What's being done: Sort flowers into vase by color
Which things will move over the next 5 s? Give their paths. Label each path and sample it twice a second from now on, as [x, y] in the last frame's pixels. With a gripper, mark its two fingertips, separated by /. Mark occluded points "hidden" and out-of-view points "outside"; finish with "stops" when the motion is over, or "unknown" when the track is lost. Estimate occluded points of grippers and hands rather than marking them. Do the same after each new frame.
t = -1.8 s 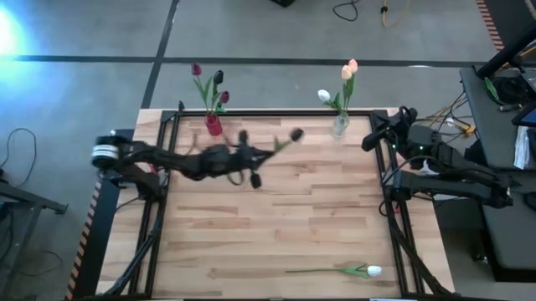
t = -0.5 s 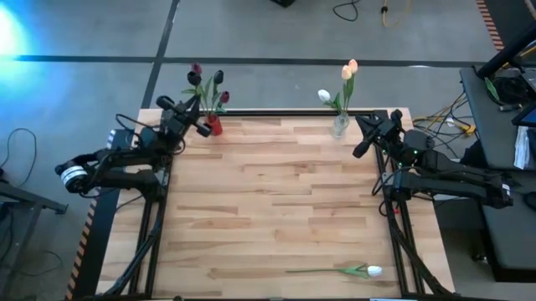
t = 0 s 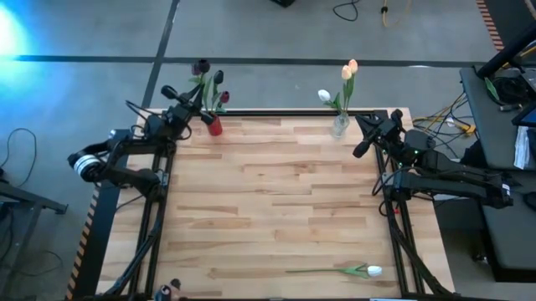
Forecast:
black tulip: [201, 92] [205, 90] [209, 90] [211, 93] [208, 98] [207, 102] [205, 107] [200, 114] [197, 119] stops
robot's left gripper: [204, 84]/[204, 84] [207, 83]/[207, 83] [211, 82]/[211, 82] [212, 86]/[212, 86] [206, 92]/[206, 92] [202, 93]/[206, 97] [196, 97]/[203, 103] [194, 108]/[201, 114] [202, 125]/[206, 132] [196, 130]/[199, 136] [207, 150]/[208, 154]
robot's right gripper: [352, 118]/[352, 118] [351, 119]/[351, 119] [351, 118]/[351, 118] [349, 120]/[350, 120] [349, 120]/[349, 120] [349, 120]/[349, 120] [346, 124]/[346, 124] [342, 130]/[342, 130] [338, 142]/[338, 141] [332, 143]/[332, 143] [327, 149]/[327, 149]

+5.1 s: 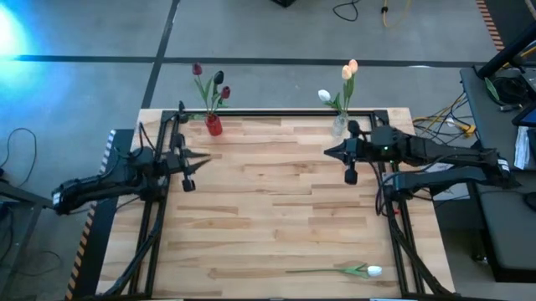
white tulip: [340, 271] [340, 271] [340, 271] [340, 270] [339, 270] [334, 254] [321, 217] [307, 204] [292, 196] [290, 199] [288, 195]
robot's left gripper: [210, 155]/[211, 158] [223, 172]/[223, 175] [227, 171]/[228, 174] [228, 171]/[228, 174] [230, 174]/[230, 176] [233, 179]/[233, 181] [246, 189]/[246, 191] [256, 191]/[256, 193] stops
robot's right gripper: [325, 152]/[325, 152] [327, 184]/[327, 184] [340, 229]/[340, 229] [343, 270]/[344, 263] [354, 277]/[354, 270] [361, 260]/[361, 260] [341, 209]/[341, 209] [307, 185]/[307, 185] [302, 182]/[300, 180] [303, 183]/[306, 174] [292, 182]/[299, 178]

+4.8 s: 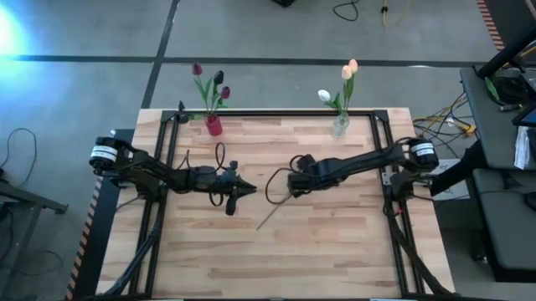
white tulip: [289, 196] [286, 194] [286, 186] [294, 174] [307, 160] [317, 132] [336, 119] [354, 106] [359, 98] [357, 96] [351, 97]
robot's left gripper: [257, 189]/[257, 191] [256, 190]/[256, 192] [256, 190]/[256, 192] [256, 190]/[256, 191] [256, 189]/[256, 190] [257, 187]/[257, 189] [257, 186]/[257, 188] [257, 186]/[257, 188] [256, 184]/[256, 186] [245, 174]/[245, 176] [232, 165]/[232, 167]
robot's right gripper: [304, 178]/[311, 174] [295, 185]/[302, 182] [289, 171]/[296, 168] [295, 156]/[296, 156] [286, 144]/[286, 144] [311, 118]/[311, 118] [356, 93]/[356, 93] [370, 90]/[370, 90] [365, 80]/[365, 80] [364, 78]/[364, 78] [356, 81]/[356, 81]

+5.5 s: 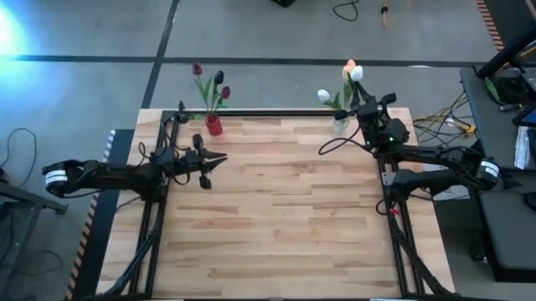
robot's left gripper: [227, 156]/[228, 158] [221, 156]/[221, 158] [216, 157]/[217, 159] [213, 157]/[213, 159] [210, 158]/[211, 160] [210, 158]/[210, 160] [209, 157]/[210, 159] [209, 155]/[210, 156] stops
robot's right gripper: [356, 81]/[356, 81] [354, 83]/[361, 81] [349, 89]/[359, 87] [345, 91]/[357, 86] [354, 103]/[364, 97] [326, 138]/[326, 138] [326, 161]/[326, 161] [329, 159]/[329, 159] [343, 153]/[343, 153] stops

